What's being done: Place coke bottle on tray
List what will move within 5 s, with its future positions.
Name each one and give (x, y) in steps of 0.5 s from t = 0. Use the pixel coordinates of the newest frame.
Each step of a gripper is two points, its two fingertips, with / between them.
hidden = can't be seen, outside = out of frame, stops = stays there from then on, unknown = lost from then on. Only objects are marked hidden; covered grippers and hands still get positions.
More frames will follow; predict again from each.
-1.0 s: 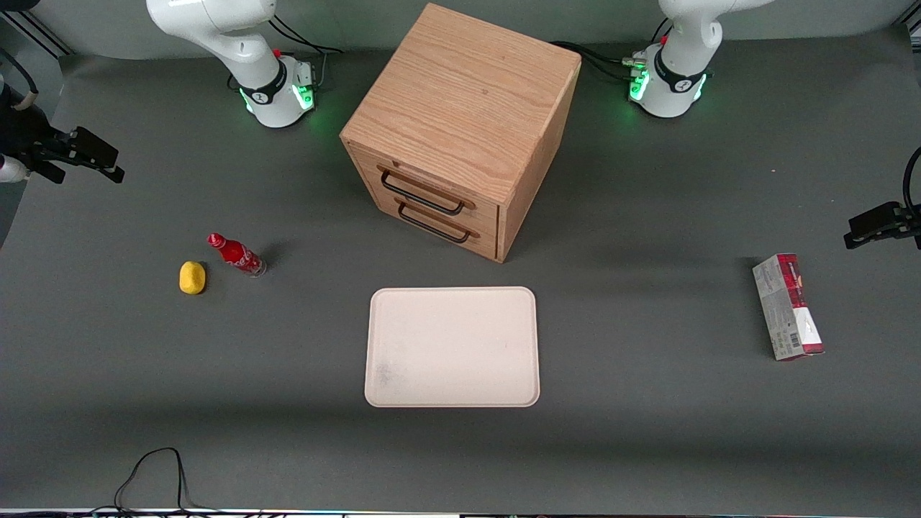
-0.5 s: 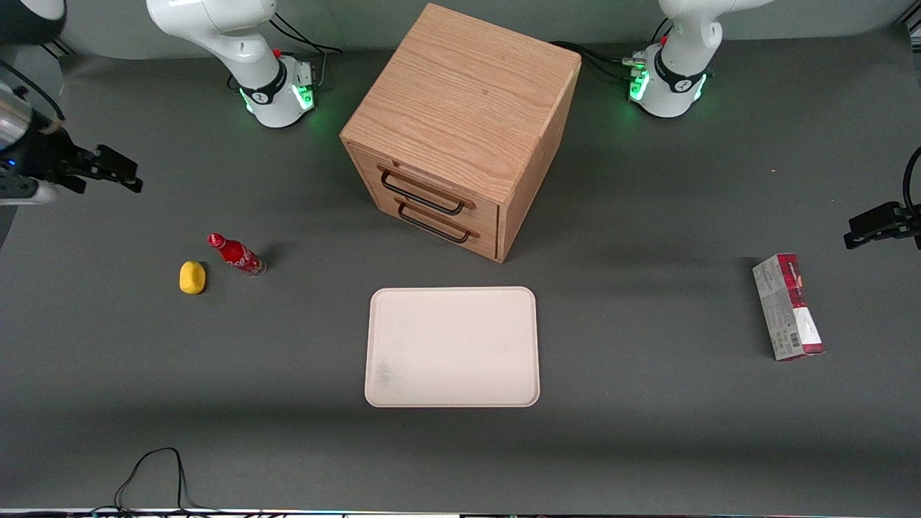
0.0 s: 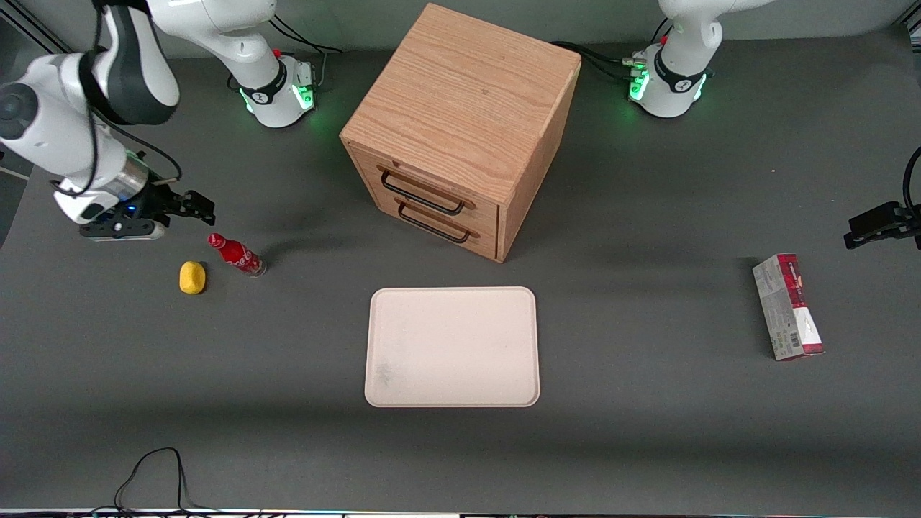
red coke bottle: (237, 255) (237, 255) (237, 255) (239, 255) (243, 258) (199, 239) (232, 258) (347, 313) (396, 369) stops
gripper: (169, 223)/(211, 221) (187, 237)/(226, 233) (197, 248)/(234, 246) (212, 251)/(229, 249) (222, 252)/(238, 250) (167, 233)/(187, 229) (203, 251)/(225, 244) (333, 315)/(353, 309) (380, 366)/(397, 360) (371, 374)/(403, 364) (340, 356)/(388, 344)

